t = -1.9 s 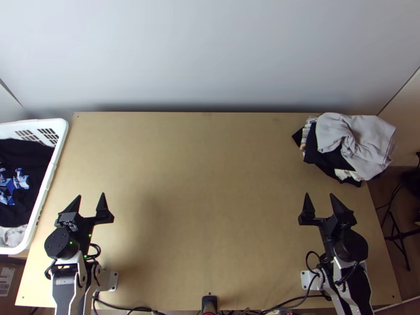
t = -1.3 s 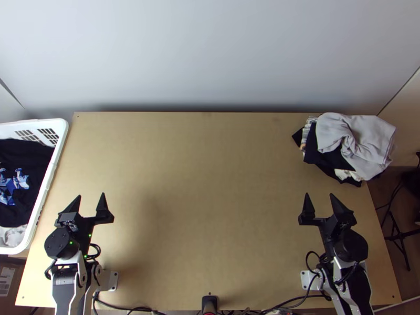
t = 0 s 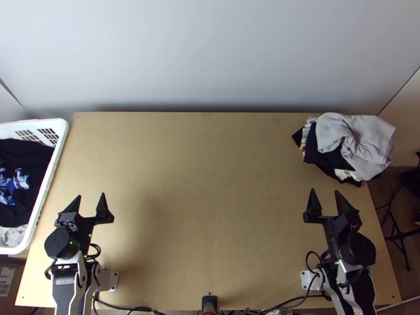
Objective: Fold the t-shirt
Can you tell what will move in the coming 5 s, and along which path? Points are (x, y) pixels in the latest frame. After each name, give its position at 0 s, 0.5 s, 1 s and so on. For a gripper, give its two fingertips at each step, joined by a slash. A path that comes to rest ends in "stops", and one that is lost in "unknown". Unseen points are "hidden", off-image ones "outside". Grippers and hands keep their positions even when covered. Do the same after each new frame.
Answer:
robot's left gripper: (84, 197)/(107, 195) (84, 197)/(107, 195) (86, 195)/(110, 194) (70, 190)/(95, 187) (38, 175)/(64, 165) outside/(3, 143) outside outside outside outside outside
robot's right gripper: (310, 188)/(335, 190) (324, 179)/(354, 179) (331, 170)/(364, 171) (331, 163)/(364, 166) (325, 166)/(357, 169) (329, 163)/(361, 167) (329, 160)/(361, 165) (324, 158)/(357, 161) stops

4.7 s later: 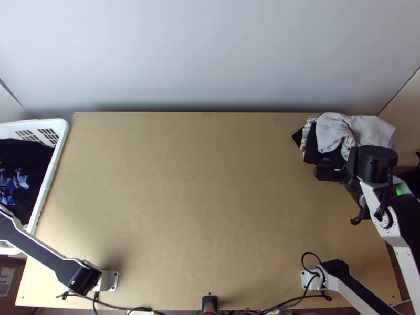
black printed t-shirt: (17, 180) (18, 177) (20, 173) (48, 146) (76, 120) (120, 140) (168, 172) (193, 186) (200, 187) stops
robot's left gripper: outside outside outside outside outside (120, 93)/(120, 93) (222, 163)/(222, 163) (273, 176)/(273, 176) (227, 147)/(251, 156) (163, 153)/(187, 159) (151, 165)/(176, 170)
robot's right gripper: (321, 158)/(353, 160) (322, 157)/(355, 159) (328, 150)/(361, 153) (334, 155)/(368, 160) (340, 163)/(374, 169) (343, 166)/(377, 173) (345, 167)/(378, 175) (341, 168)/(374, 176) (310, 160)/(341, 160) (253, 186)/(278, 174) (230, 222)/(248, 203)

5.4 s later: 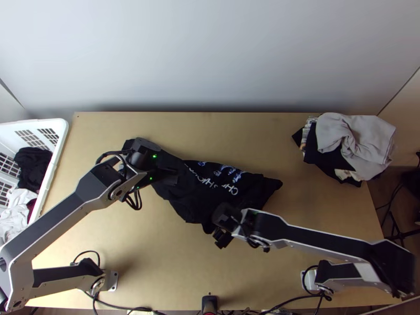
black printed t-shirt: (202, 188) (202, 188) (202, 188) (202, 187) (202, 187) (204, 181) (206, 164) (193, 122) (157, 100) (116, 115) (136, 128)
robot's left gripper: (150, 166)/(174, 171) (151, 169)/(175, 175) (164, 193)/(184, 206) (174, 202)/(191, 219) (184, 196)/(195, 206) (185, 176)/(185, 176) (170, 115)/(170, 115) (128, 58)/(128, 58) (39, 20)/(39, 20) outside (34, 30)/(34, 30)
robot's right gripper: (218, 229)/(234, 210) (227, 219)/(228, 218) (235, 203)/(236, 203) (239, 196)/(240, 196) (243, 196)/(243, 196) (252, 183)/(252, 183) (271, 140)/(271, 140) (281, 96)/(282, 96) (286, 51)/(287, 50) (264, 50)/(265, 49) (234, 76)/(235, 76)

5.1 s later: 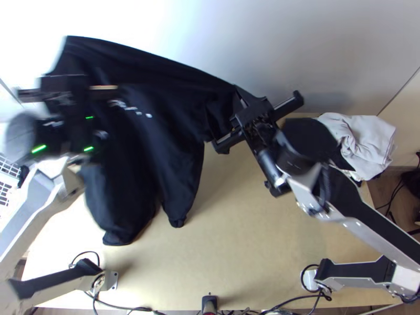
black printed t-shirt: (143, 130) (180, 147) (191, 159) (191, 164) (191, 167) (191, 169) (192, 170) (193, 170) (198, 161) (203, 136) (201, 106)
robot's left gripper: (68, 38)/(68, 38) (164, 75)/(164, 75) (195, 107)/(195, 107) (196, 133)/(215, 135) (181, 175)/(203, 185) (167, 199)/(188, 211) (168, 207)/(185, 218) (177, 212)/(177, 212) (164, 169)/(164, 169) (113, 99)/(113, 99) (42, 39)/(42, 39)
robot's right gripper: (234, 83)/(234, 82) (262, 97)/(263, 97) (280, 120)/(280, 120) (272, 133)/(272, 133) (272, 136)/(272, 136) (273, 143)/(274, 143) (277, 146)/(278, 146) (282, 147)/(282, 147) (296, 131)/(297, 131) (331, 96)/(331, 96) (381, 50)/(381, 50)

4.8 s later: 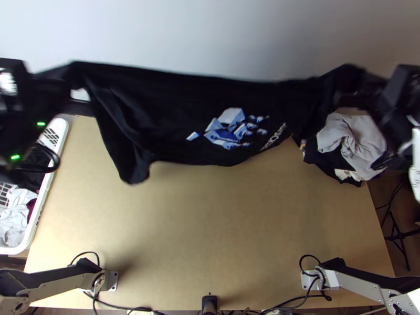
black printed t-shirt: (203, 115) (198, 93) (208, 124) (216, 149) (222, 164) (224, 171) (220, 168) (217, 165) (215, 161) stops
robot's left gripper: (72, 61)/(72, 61) (0, 20)/(0, 20) outside (6, 109)/(6, 109) (96, 127)/(96, 127) (123, 122)/(123, 122) (129, 120)/(129, 120) (137, 112)/(137, 112) (145, 108)/(145, 108) (147, 109)/(147, 109) (146, 112)/(146, 112)
robot's right gripper: (360, 70)/(361, 70) (410, 32)/(411, 32) outside outside (373, 107)/(374, 107) (318, 94)/(319, 94) (292, 100)/(292, 100) (286, 93)/(286, 93) (281, 95)/(281, 95) (279, 98)/(279, 98) (275, 101)/(278, 102)

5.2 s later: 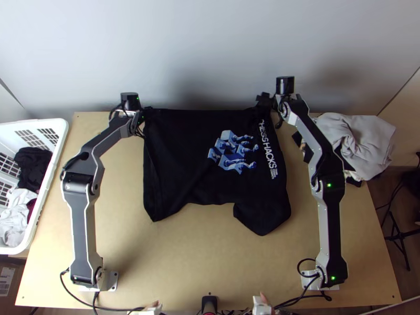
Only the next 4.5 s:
robot's left gripper: (140, 109)/(149, 108) (132, 108)/(152, 103) (125, 142)/(148, 141) (126, 168)/(148, 173) (141, 197)/(161, 205) (149, 209)/(165, 218) (157, 211)/(157, 211) (147, 194)/(147, 194) (140, 188)/(140, 188) (137, 188)/(137, 188)
robot's right gripper: (265, 97)/(281, 100) (268, 81)/(290, 87) (274, 98)/(301, 103) (275, 133)/(304, 132) (277, 158)/(305, 154) (278, 161)/(306, 156) (268, 177)/(294, 168) (260, 217)/(280, 202) (258, 235)/(275, 218) (266, 229)/(272, 222)

